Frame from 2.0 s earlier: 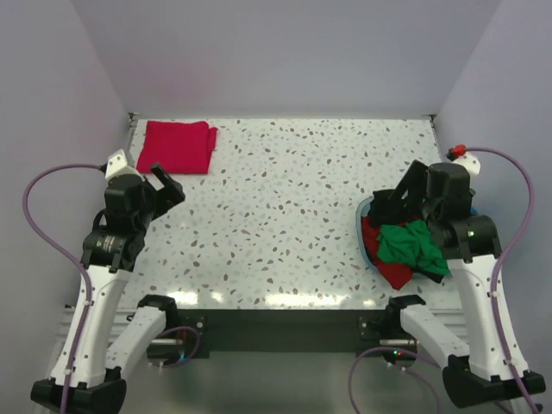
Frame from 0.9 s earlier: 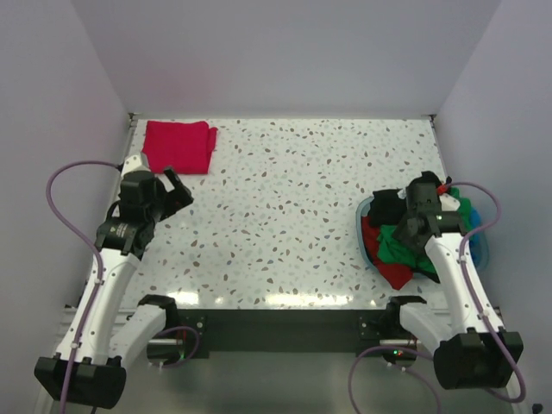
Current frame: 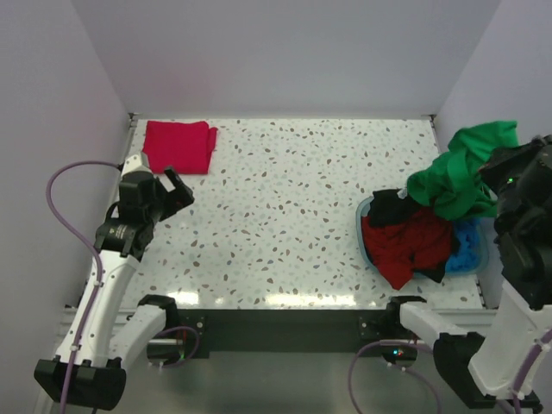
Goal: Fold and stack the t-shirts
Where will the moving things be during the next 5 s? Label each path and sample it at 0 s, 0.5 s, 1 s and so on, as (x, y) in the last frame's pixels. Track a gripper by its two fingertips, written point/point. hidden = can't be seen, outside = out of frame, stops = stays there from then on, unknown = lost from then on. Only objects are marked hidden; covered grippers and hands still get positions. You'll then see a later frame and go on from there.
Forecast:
green t-shirt: (461, 173) (395, 173) (226, 145) (273, 228) (274, 229) (274, 229) (274, 229) (274, 229) (274, 230) (278, 215) (235, 185)
robot's left gripper: (162, 205)/(190, 191) (160, 204)/(189, 189) (152, 212)/(180, 194) (153, 226)/(180, 208) (208, 272)/(234, 261) (230, 263)/(239, 259) (226, 250)/(226, 250) (225, 251)/(225, 251) (221, 250)/(221, 250) (199, 170)/(199, 170) (101, 112)/(101, 112)
robot's right gripper: (499, 148)/(499, 148) (372, 63)/(372, 63) (241, 97)/(241, 97) (311, 206)/(341, 200) (320, 225)/(349, 225) (312, 235)/(341, 234) (290, 237)/(313, 233) (298, 239)/(312, 237) (314, 238)/(314, 238) (359, 173)/(359, 173) (412, 130)/(412, 130)

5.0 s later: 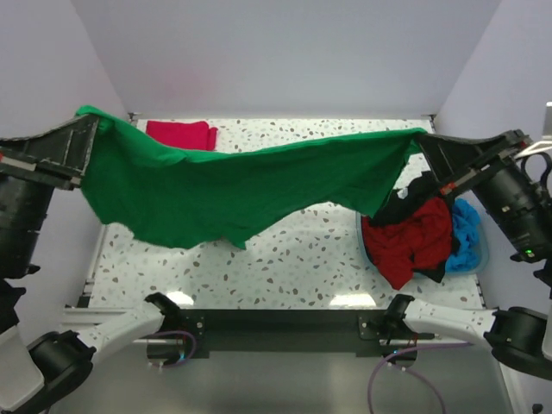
green t-shirt: (233, 183) (250, 220) (276, 228) (271, 223) (265, 184) (237, 149) (220, 197) (246, 220) (255, 221) (255, 220) (254, 224)
robot's left gripper: (96, 110)/(96, 110) (135, 89)/(135, 89) (199, 134)/(199, 134) (223, 137)/(223, 137) (203, 113)/(203, 113) (91, 71)/(91, 71) outside (170, 105)/(170, 105) (207, 147)/(207, 147) (200, 141)/(200, 141) (192, 169)/(192, 169)
robot's right gripper: (415, 130)/(415, 130) (394, 125)/(394, 125) (339, 139)/(339, 139) (330, 133)/(330, 133) (335, 120)/(335, 120) (408, 87)/(408, 87) (411, 122)/(411, 122) (335, 121)/(335, 121) (316, 143)/(316, 143) (325, 141)/(325, 141) (328, 145)/(328, 145)

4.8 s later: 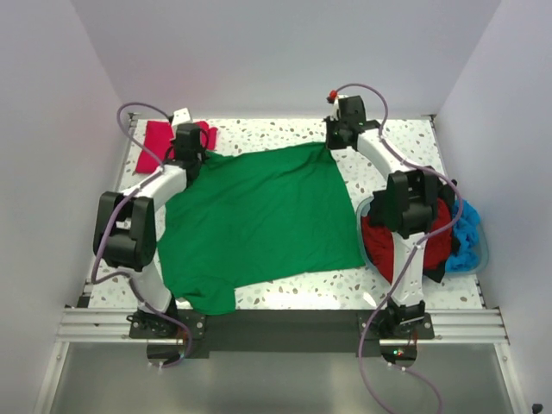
green t-shirt: (254, 221) (255, 228) (256, 233) (256, 235) (256, 237) (256, 237) (256, 237) (256, 235) (256, 234) (256, 234) (260, 229)
robot's left gripper: (196, 152)/(196, 152) (187, 182)/(187, 182) (186, 211)/(186, 211) (187, 227)/(188, 227) (175, 244)/(199, 226) (172, 212)/(197, 196) (174, 201)/(181, 195) (171, 204)/(172, 203) (153, 213)/(173, 193) (160, 204)/(183, 185) (190, 209)/(213, 195)
robot's right gripper: (327, 146)/(327, 146) (332, 150)/(332, 150) (336, 156)/(336, 156) (338, 165)/(338, 165) (326, 180)/(351, 174) (293, 177)/(318, 172) (304, 180)/(328, 179) (309, 175)/(333, 176) (311, 168)/(335, 168) (304, 168)/(330, 166) (312, 178)/(337, 179)

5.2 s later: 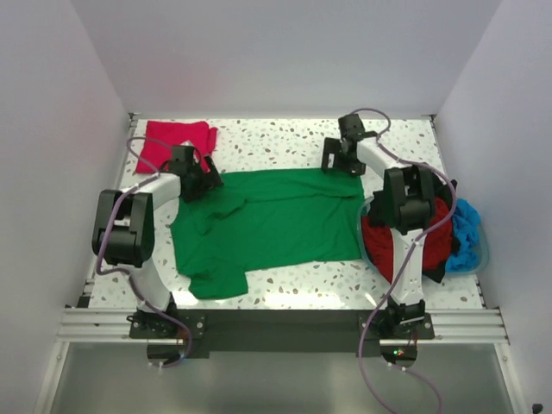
green t-shirt: (263, 223) (275, 202) (275, 191) (275, 191) (275, 191) (275, 191) (275, 191) (275, 191) (274, 191) (264, 193) (251, 197)
folded crimson t-shirt: (177, 148) (177, 142) (173, 138) stops
robot's left gripper: (200, 196)/(223, 184) (220, 165)/(242, 157) (222, 153)/(244, 145) (209, 152)/(235, 144) (168, 205)/(193, 190) (162, 174)/(183, 159) (150, 160)/(170, 146) (143, 164)/(163, 148) (202, 186)/(227, 177) (191, 197)/(215, 187) (169, 207)/(193, 194)
robot's right gripper: (326, 171)/(350, 175) (343, 159)/(367, 165) (341, 156)/(365, 160) (327, 149)/(353, 150) (310, 192)/(338, 191) (320, 197)/(349, 197) (326, 196)/(355, 196) (325, 198)/(355, 197) (312, 209)/(340, 207) (307, 221)/(334, 218) (288, 226)/(315, 222)

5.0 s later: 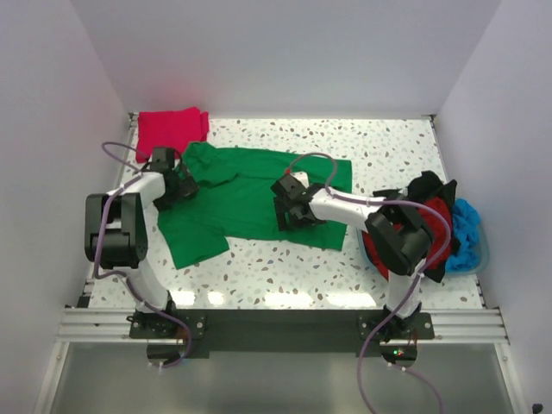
green t-shirt: (250, 198) (250, 198) (250, 198) (250, 198) (250, 198) (250, 198) (251, 198) (251, 195) (250, 189) (255, 183) (260, 192)
robot's left gripper: (169, 207)/(193, 194) (160, 226)/(184, 208) (168, 273)/(191, 253) (179, 263)/(180, 263) (181, 261)/(181, 261) (181, 261)/(181, 261) (181, 259)/(181, 259) (186, 235)/(186, 235) (194, 205)/(194, 205) (198, 178)/(198, 178) (187, 209)/(187, 209)
robot's right gripper: (288, 226)/(315, 222) (299, 218)/(329, 217) (308, 231)/(338, 232) (314, 236)/(344, 240) (316, 242)/(342, 247) (321, 237)/(342, 244) (333, 241)/(335, 241) (334, 228)/(334, 228) (336, 205)/(336, 205) (334, 192)/(334, 192) (340, 230)/(340, 230)

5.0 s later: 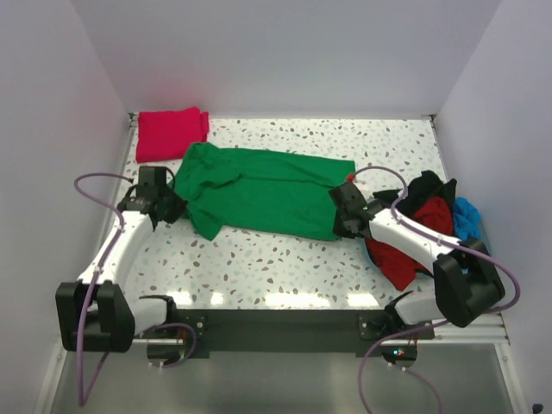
robot's left gripper: (186, 210)/(186, 210) (185, 208)/(185, 208) (192, 178)/(192, 178) (195, 166)/(195, 166) (195, 158)/(196, 158) (186, 166)/(204, 147) (192, 195)/(213, 177) (192, 198)/(213, 180) (198, 200)/(219, 182) (205, 195)/(219, 183) (218, 181)/(218, 181)
robot's right gripper: (339, 232)/(339, 232) (340, 235)/(340, 235) (338, 214)/(338, 214) (338, 199)/(338, 199) (340, 194)/(340, 194) (328, 172)/(354, 176) (305, 191)/(332, 192) (303, 188)/(329, 190) (309, 202)/(335, 204) (309, 188)/(335, 191) (321, 175)/(346, 181)

